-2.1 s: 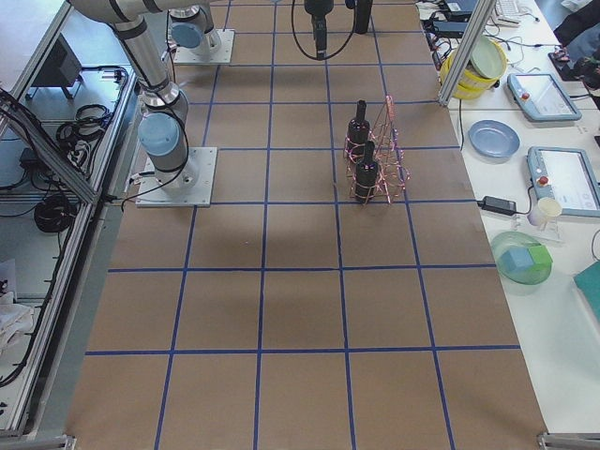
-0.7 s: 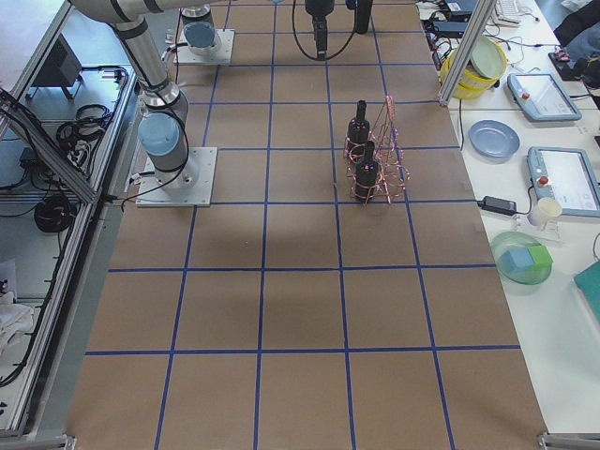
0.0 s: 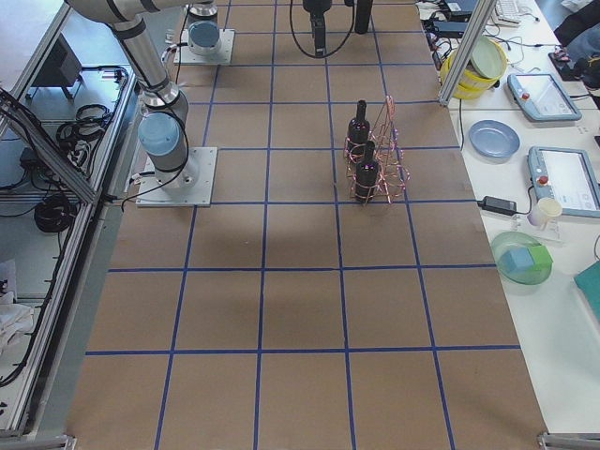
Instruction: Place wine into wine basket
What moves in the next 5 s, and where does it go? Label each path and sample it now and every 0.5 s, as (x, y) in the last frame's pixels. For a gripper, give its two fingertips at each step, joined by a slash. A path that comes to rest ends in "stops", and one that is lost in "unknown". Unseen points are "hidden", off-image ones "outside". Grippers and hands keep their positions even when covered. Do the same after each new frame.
robot's right gripper: (317, 39)/(319, 58) (315, 36)/(317, 54) (294, 27)/(295, 44) (286, 31)/(287, 47) (295, 33)/(296, 51) (312, 34)/(313, 52) (320, 37)/(321, 55) (324, 47)/(324, 65) (323, 50)/(324, 68) (328, 59)/(329, 77) (329, 58)/(330, 75)

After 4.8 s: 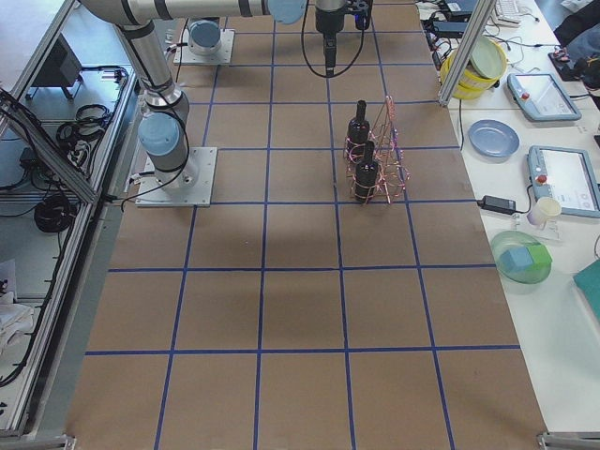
dark wine bottle: (364, 7) (349, 27) (338, 44) (328, 60) (324, 67) (324, 70) (324, 72) (323, 74) stops
robot's left gripper: outside outside (333, 25)/(333, 29) (326, 36)/(326, 41) (327, 39)/(327, 44) (327, 42)/(327, 47) (327, 46)/(328, 51) (326, 49)/(326, 54) stops

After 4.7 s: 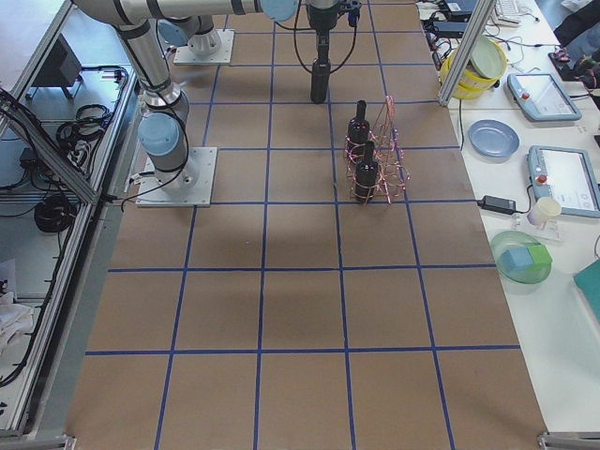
robot's left gripper: (324, 49)/(325, 55) (325, 40)/(326, 53) (339, 9)/(342, 21) outside outside stops
robot's right gripper: (323, 53)/(323, 72) (323, 53)/(323, 72) (327, 50)/(326, 69) (329, 32)/(327, 48) (322, 29)/(320, 42) (322, 42)/(322, 55) (322, 50)/(321, 64) (320, 47)/(319, 60) (319, 51)/(319, 62) (321, 54)/(321, 59) (323, 46)/(322, 51)

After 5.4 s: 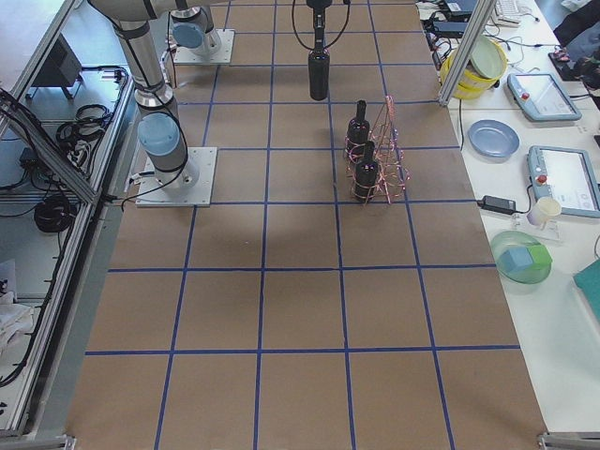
dark wine bottle: (319, 69) (333, 87) (347, 106) (360, 120) (368, 129) (371, 135) (370, 140) (368, 146) (364, 150) stops
robot's right gripper: (320, 43)/(320, 49) (321, 62)/(322, 69) (340, 80)/(342, 87) (366, 90)/(368, 98) (372, 101)/(374, 108) (375, 108)/(378, 115) (374, 112)/(376, 120) (372, 122)/(375, 129) (370, 125)/(373, 132) (372, 115)/(377, 130) (348, 74)/(354, 95)

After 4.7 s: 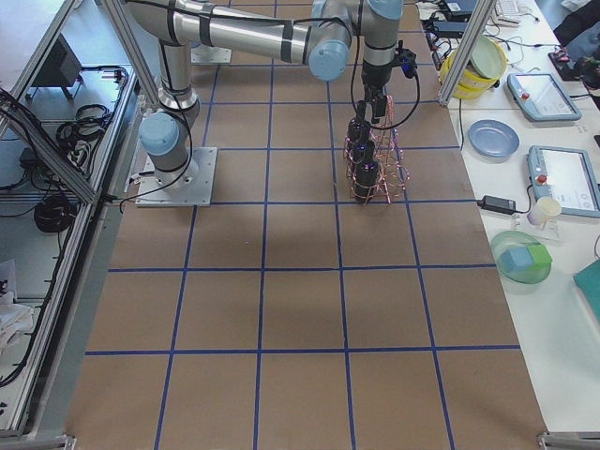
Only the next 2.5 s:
robot's right gripper: (369, 105)/(375, 123) (336, 64)/(341, 84) (322, 41)/(324, 59) (325, 37)/(328, 54) (325, 42)/(331, 59) (324, 42)/(331, 60)

